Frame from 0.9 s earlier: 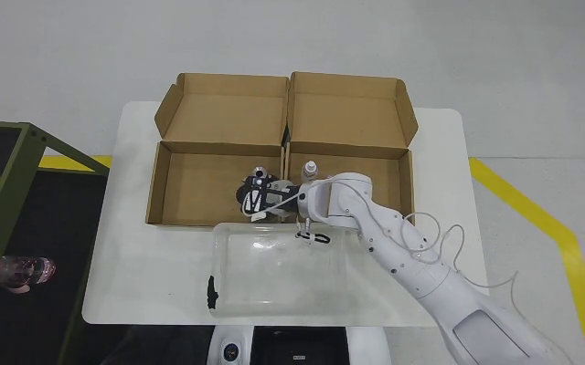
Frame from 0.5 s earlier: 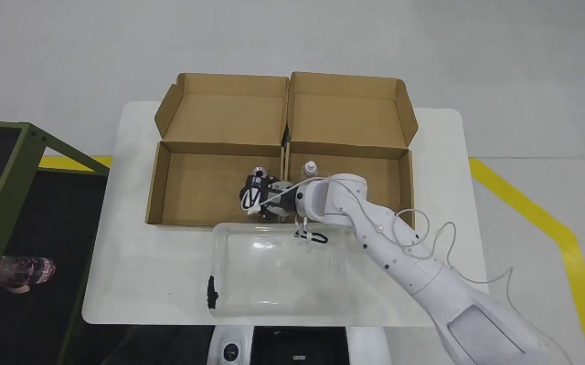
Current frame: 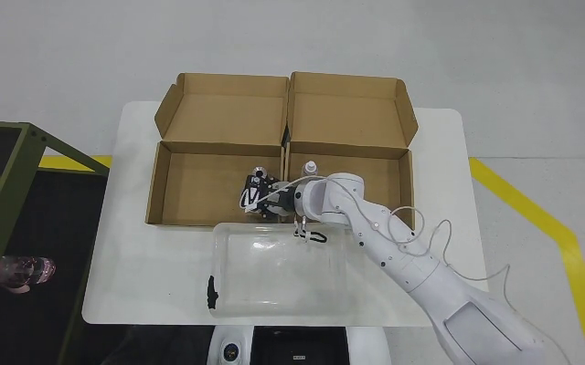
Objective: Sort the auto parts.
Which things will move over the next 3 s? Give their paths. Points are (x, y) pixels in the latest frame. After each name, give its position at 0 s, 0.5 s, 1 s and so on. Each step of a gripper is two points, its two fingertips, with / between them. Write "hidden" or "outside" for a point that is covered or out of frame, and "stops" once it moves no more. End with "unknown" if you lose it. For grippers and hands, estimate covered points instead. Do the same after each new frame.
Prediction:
robot's right gripper: (247, 209)/(252, 185) (245, 214)/(252, 179) (233, 203)/(241, 161) (239, 209)/(252, 160) (277, 226)/(299, 171) (326, 236)/(360, 185) (366, 238)/(414, 191)

